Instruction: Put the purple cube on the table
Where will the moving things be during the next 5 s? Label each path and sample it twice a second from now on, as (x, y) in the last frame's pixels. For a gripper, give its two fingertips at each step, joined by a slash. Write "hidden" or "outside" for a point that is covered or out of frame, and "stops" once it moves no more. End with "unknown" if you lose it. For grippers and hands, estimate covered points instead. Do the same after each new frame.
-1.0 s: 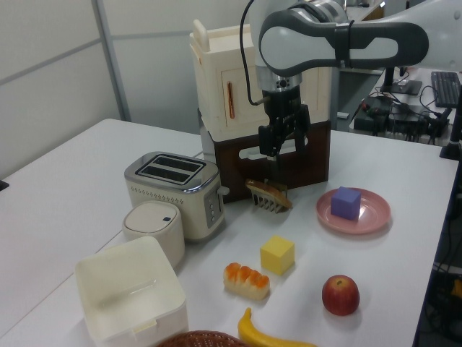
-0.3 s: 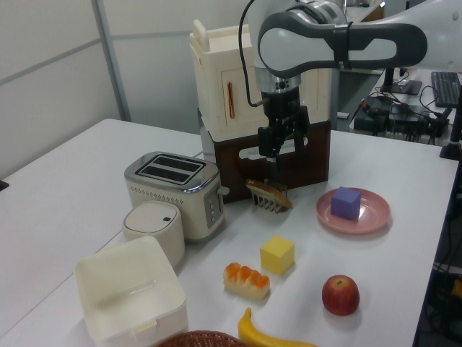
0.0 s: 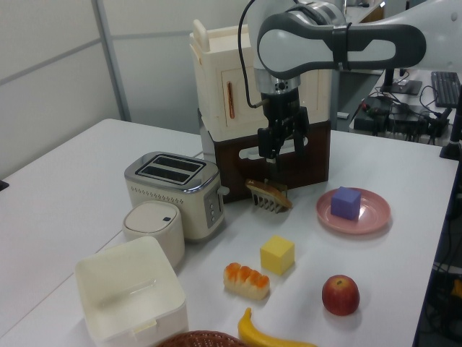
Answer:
purple cube: (346, 203) (346, 203) (346, 203) (346, 203) (346, 203) (344, 201) (339, 194) (307, 217) (298, 236) (296, 239) (296, 239)
gripper: (299, 155)/(277, 171) (301, 177)/(281, 196) (332, 165)/(314, 182) (355, 172)/(340, 189) (353, 190)/(341, 208) (352, 197)/(343, 211) (349, 186)/(342, 197) (315, 210)/(306, 222) (302, 227)/(290, 243) (304, 217)/(287, 239) (290, 181)/(269, 202)

